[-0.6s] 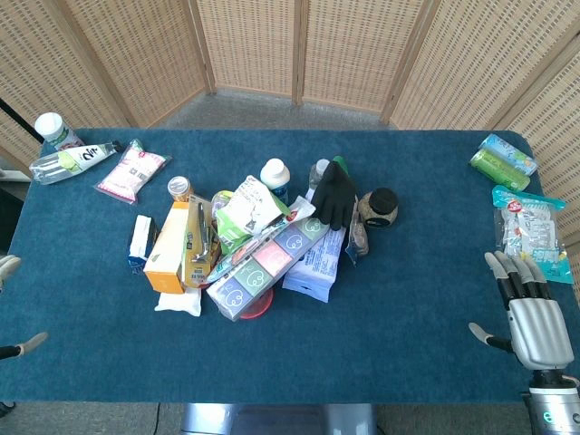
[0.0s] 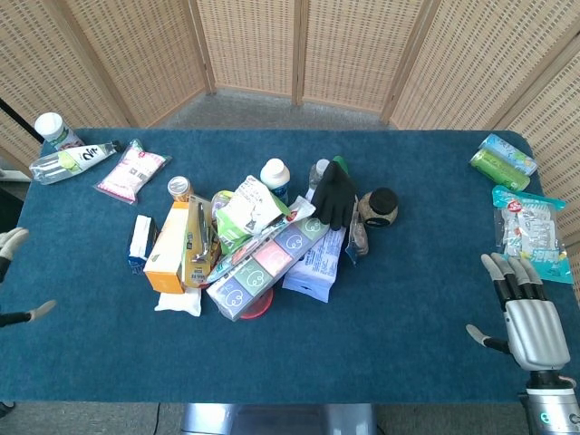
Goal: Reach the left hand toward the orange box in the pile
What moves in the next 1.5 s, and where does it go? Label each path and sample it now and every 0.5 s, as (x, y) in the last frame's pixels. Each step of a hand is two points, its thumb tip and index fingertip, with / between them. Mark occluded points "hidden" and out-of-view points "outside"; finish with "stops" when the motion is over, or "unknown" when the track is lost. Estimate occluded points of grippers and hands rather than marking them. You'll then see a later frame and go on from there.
left robot hand: (55, 302)/(27, 232) (115, 275)/(99, 211) (142, 266)/(132, 208) (146, 266)/(142, 220)
right robot hand: (468, 326)/(484, 256) (471, 325)/(489, 254) (475, 323)/(494, 252) (477, 322)/(498, 251)

